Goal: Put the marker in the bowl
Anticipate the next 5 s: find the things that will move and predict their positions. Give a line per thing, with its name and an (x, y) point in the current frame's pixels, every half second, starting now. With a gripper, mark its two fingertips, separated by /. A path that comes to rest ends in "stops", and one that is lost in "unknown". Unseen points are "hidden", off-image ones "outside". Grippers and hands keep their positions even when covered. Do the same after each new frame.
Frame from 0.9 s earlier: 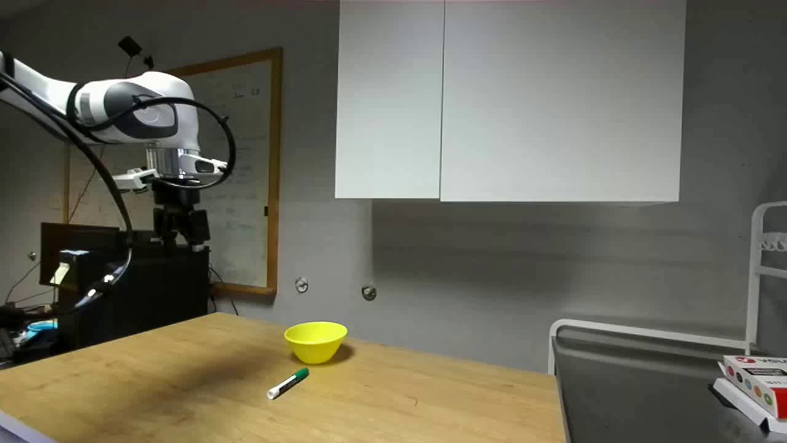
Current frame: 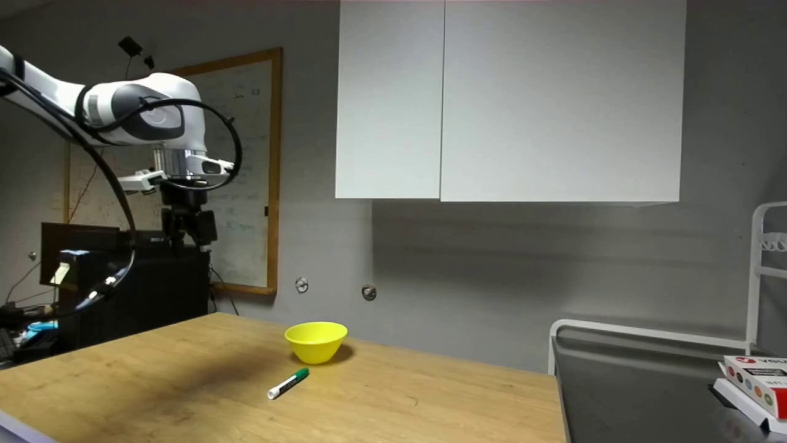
marker with green cap: (288, 384) (288, 384) (288, 384) (288, 384) (288, 384) (288, 383) (293, 368) (297, 353) (314, 302) (311, 273) (318, 279)
gripper: (204, 263)/(181, 257) (264, 281)/(240, 275) (285, 325)/(260, 318) (296, 349)/(269, 341) (301, 382)/(273, 371) (300, 394)/(278, 385) (294, 390)/(288, 388) (299, 364)/(293, 361) (318, 308)/(313, 307) (314, 275)/(311, 274) (321, 281)/(319, 281)

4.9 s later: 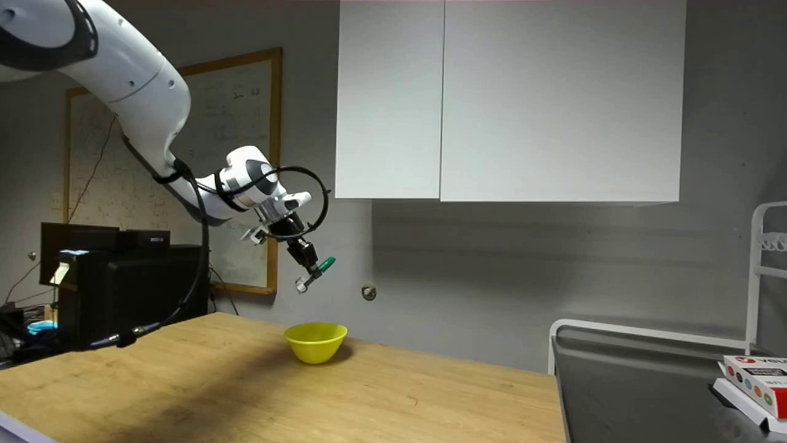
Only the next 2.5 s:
marker with green cap: (316, 274) (325, 293) (334, 313) (337, 322) (329, 335) (324, 340)
gripper: (319, 276)/(316, 276) (328, 296)/(326, 295) (337, 315)/(335, 315) (340, 328)/(338, 327) (341, 328)/(337, 327) (339, 322)/(329, 321)

